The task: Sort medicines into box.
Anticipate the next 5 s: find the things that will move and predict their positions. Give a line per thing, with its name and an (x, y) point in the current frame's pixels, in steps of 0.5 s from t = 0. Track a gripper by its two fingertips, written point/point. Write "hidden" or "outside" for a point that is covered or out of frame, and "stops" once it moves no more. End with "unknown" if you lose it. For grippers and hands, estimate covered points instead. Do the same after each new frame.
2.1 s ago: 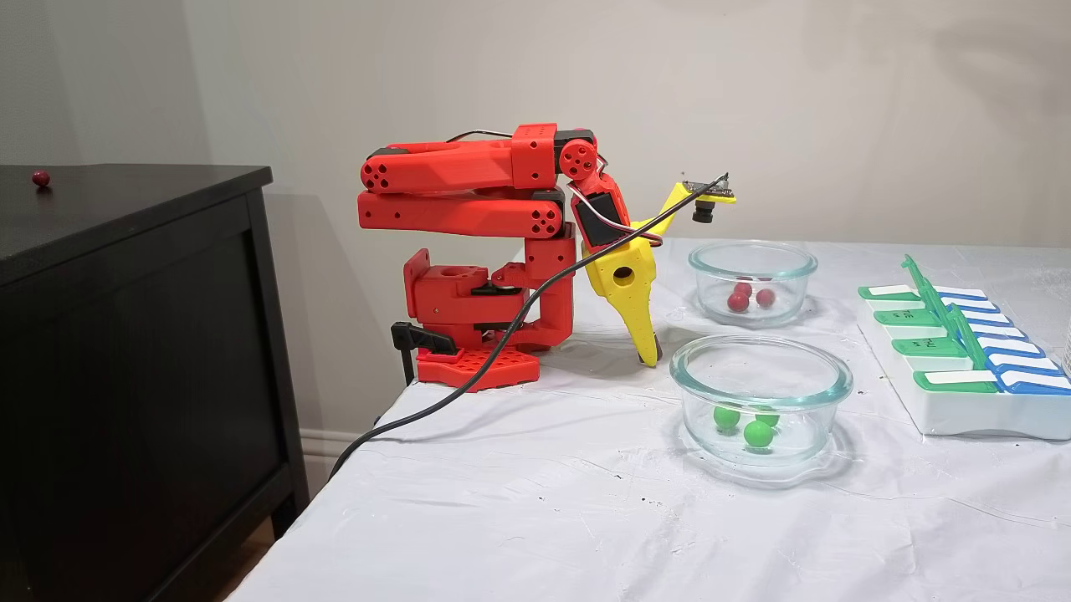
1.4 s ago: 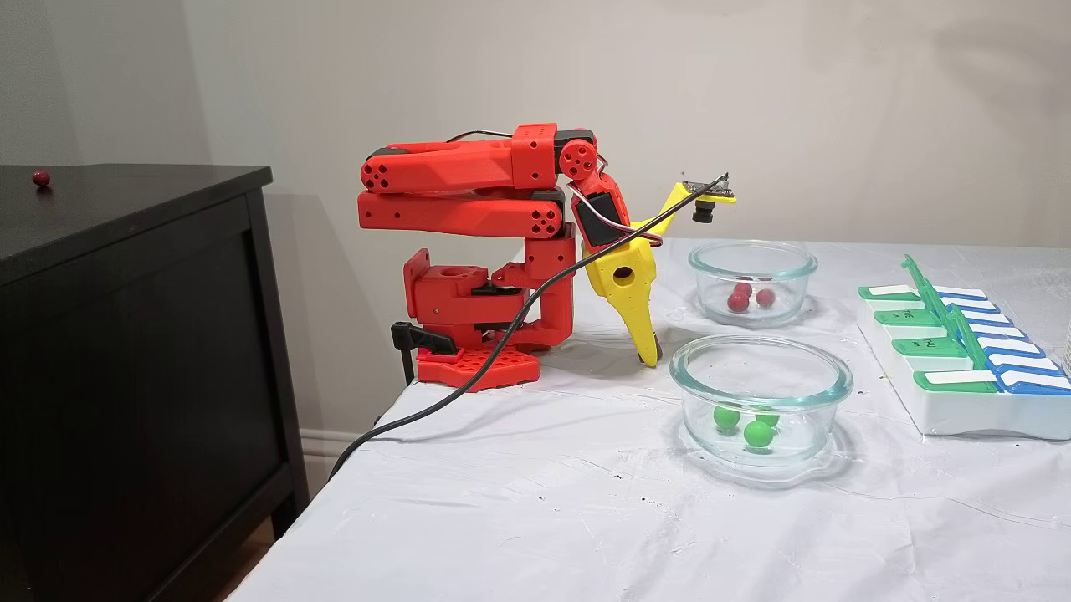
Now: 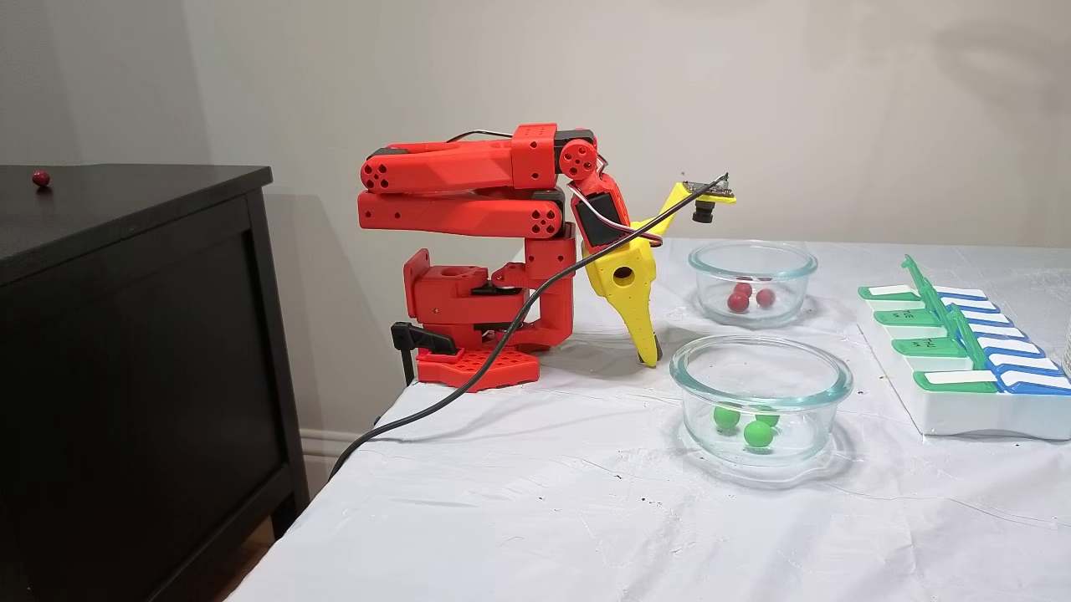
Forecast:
yellow and red gripper: (651, 366)/(658, 358) (651, 366)/(658, 358) (653, 366)/(654, 360) (693, 280)/(702, 270) (725, 261)/(735, 257) (712, 236)/(725, 232) (723, 235)/(736, 230) (726, 240)/(750, 230) (720, 265)/(754, 254) (720, 284)/(756, 274) (721, 289)/(756, 277)

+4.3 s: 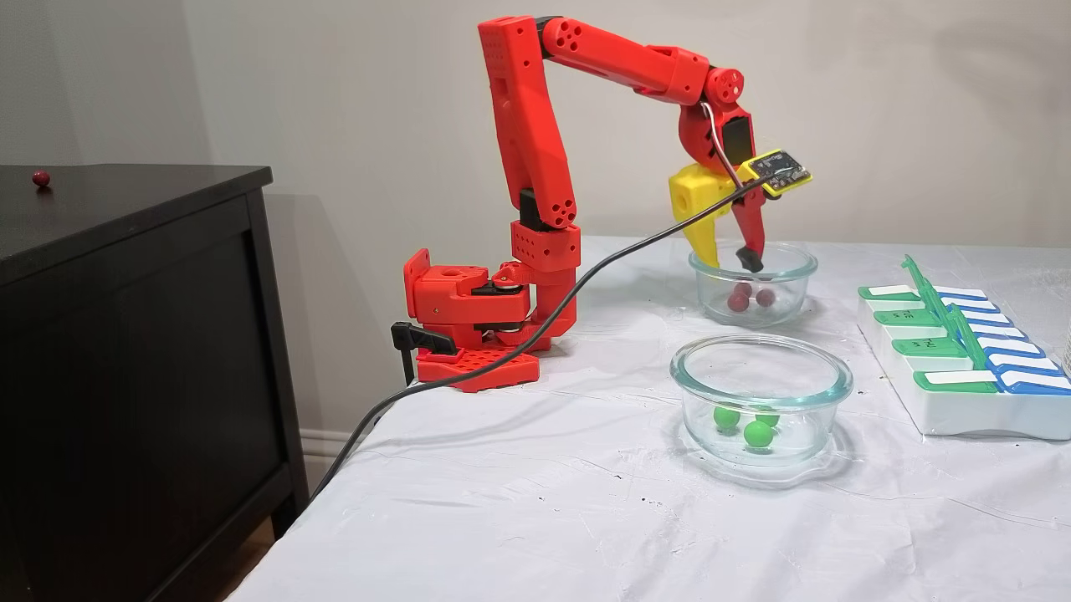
red ball: (743, 291) (743, 291) (743, 290) (739, 287) (729, 284) (731, 278) (745, 260) (803, 237) (877, 250) (880, 265) (885, 276)
red ball: (765, 298) (765, 298) (764, 297) (758, 294) (739, 292) stops
red ball: (738, 301) (738, 301) (734, 301) (716, 299) (712, 297) (714, 296) (716, 297) (718, 294) stops
yellow and red gripper: (718, 279)/(753, 271) (722, 289)/(758, 277) (719, 291)/(752, 279) (715, 297)/(744, 292) (709, 295)/(734, 289) (715, 287)/(736, 279) (734, 268)/(753, 261) (794, 247)/(813, 239) (866, 261)/(886, 249) (868, 277)/(888, 266) (873, 286)/(893, 276)

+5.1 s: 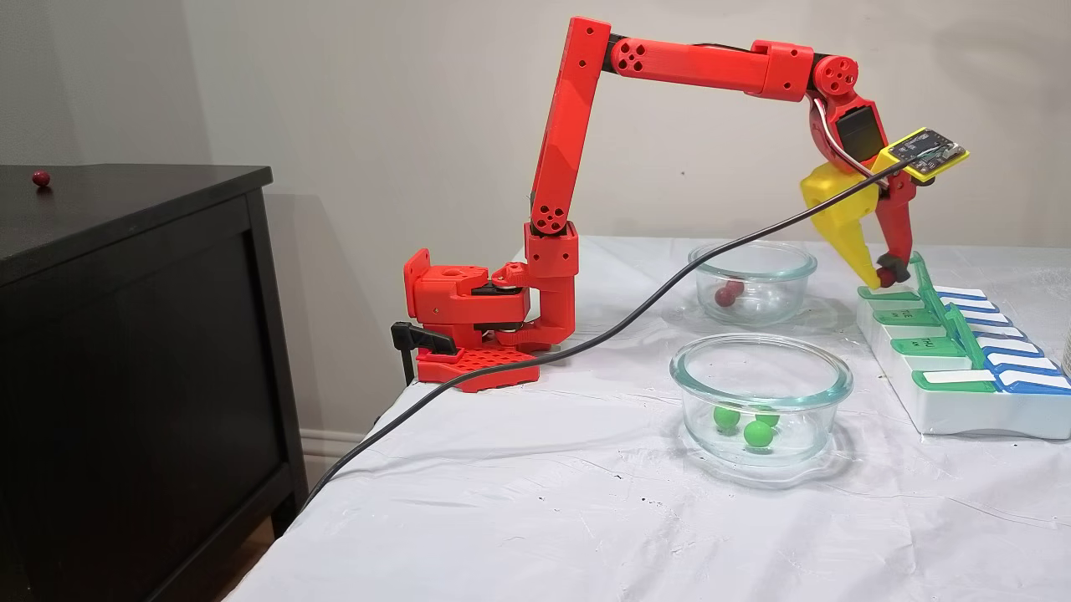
yellow and red gripper: (875, 288)/(895, 278) (835, 283)/(852, 275) (795, 278)/(809, 273) (757, 276)/(770, 272) (727, 286)/(749, 275) (716, 296)/(741, 281) (708, 303)/(737, 292) (705, 303)/(732, 296) (700, 290)/(727, 282) (699, 294)/(726, 287) (702, 299)/(727, 293)

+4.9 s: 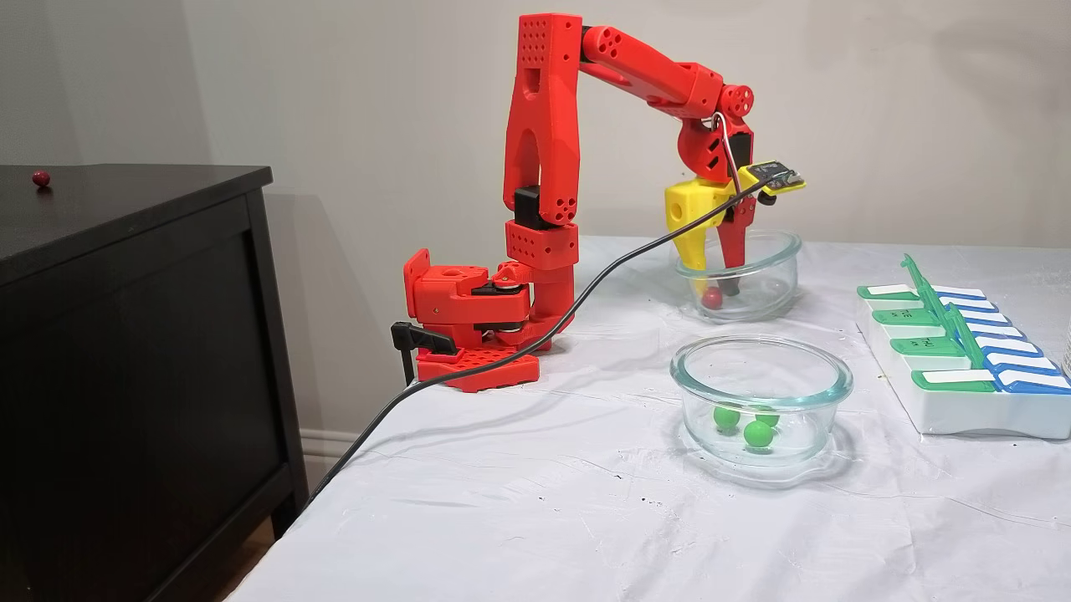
red ball: (726, 284) (721, 286) (753, 224) (809, 261) (866, 297) (893, 320) (898, 324) (897, 321) (910, 309) hidden hidden
red ball: (711, 298) (713, 298) (750, 304) (755, 305) (760, 306) stops
yellow and red gripper: (701, 299)/(728, 293) (703, 299)/(725, 293) (741, 234)/(761, 224) (798, 271)/(818, 260) (854, 309)/(874, 296) (881, 331)/(901, 316) (887, 334)/(907, 319) (885, 331)/(905, 318) (899, 321)/(919, 304) (912, 313)/(932, 292) (886, 300)/(905, 280)

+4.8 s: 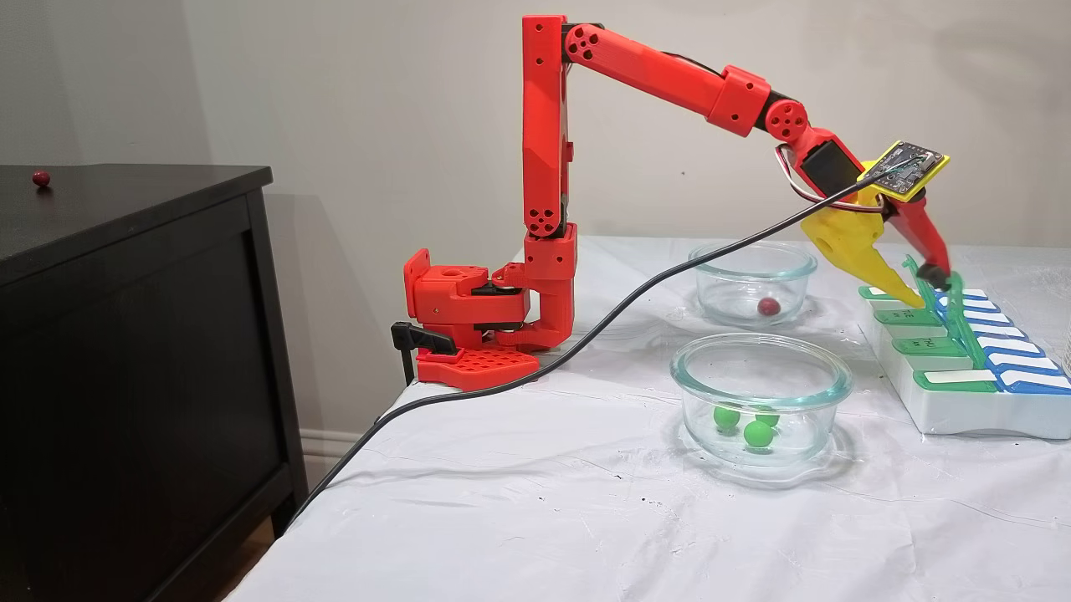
red ball: (768, 308) (768, 308) (768, 308) (773, 305) (780, 301) (782, 300) (782, 298) (781, 296) (782, 288) (831, 255) (893, 298)
yellow and red gripper: (920, 308)/(940, 284) (834, 288)/(852, 273) (748, 268)/(763, 261) (759, 289)/(779, 277) (770, 309)/(792, 296) (773, 311)/(790, 297) (774, 310)/(789, 297) (774, 309)/(788, 297) (774, 302)/(789, 289) (820, 268)/(839, 253) (882, 312)/(905, 295)

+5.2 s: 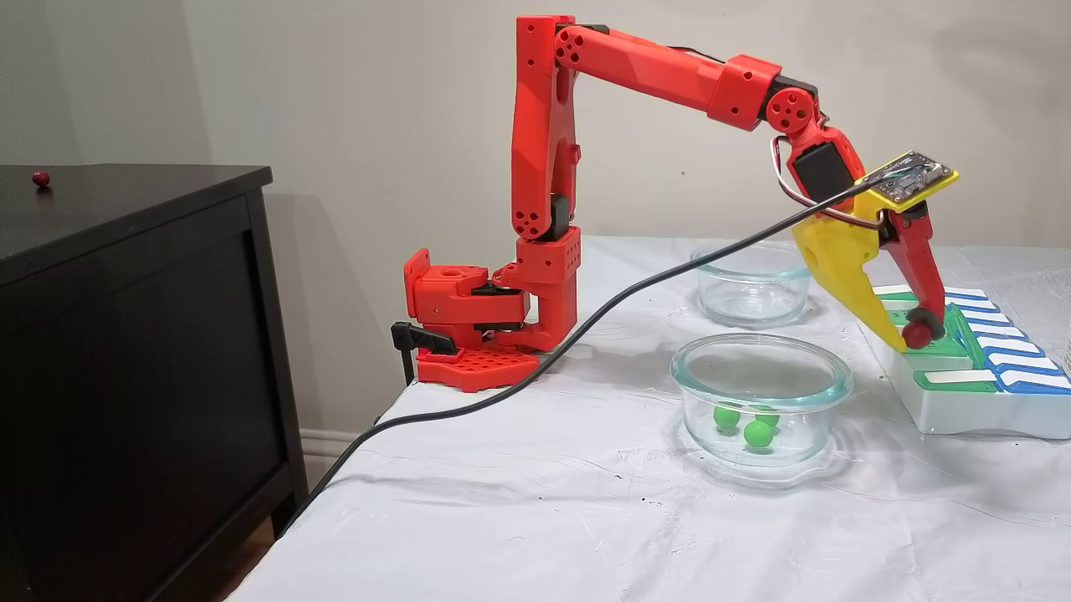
yellow and red gripper: (904, 351)/(929, 333) (915, 360)/(939, 341) (925, 368)/(961, 346) (870, 338)/(885, 331) (807, 359)/(834, 353) (744, 380)/(782, 375) (738, 403)/(775, 393) (755, 413)/(797, 400) (751, 416)/(793, 403) (746, 423)/(784, 410) (744, 426)/(779, 415)

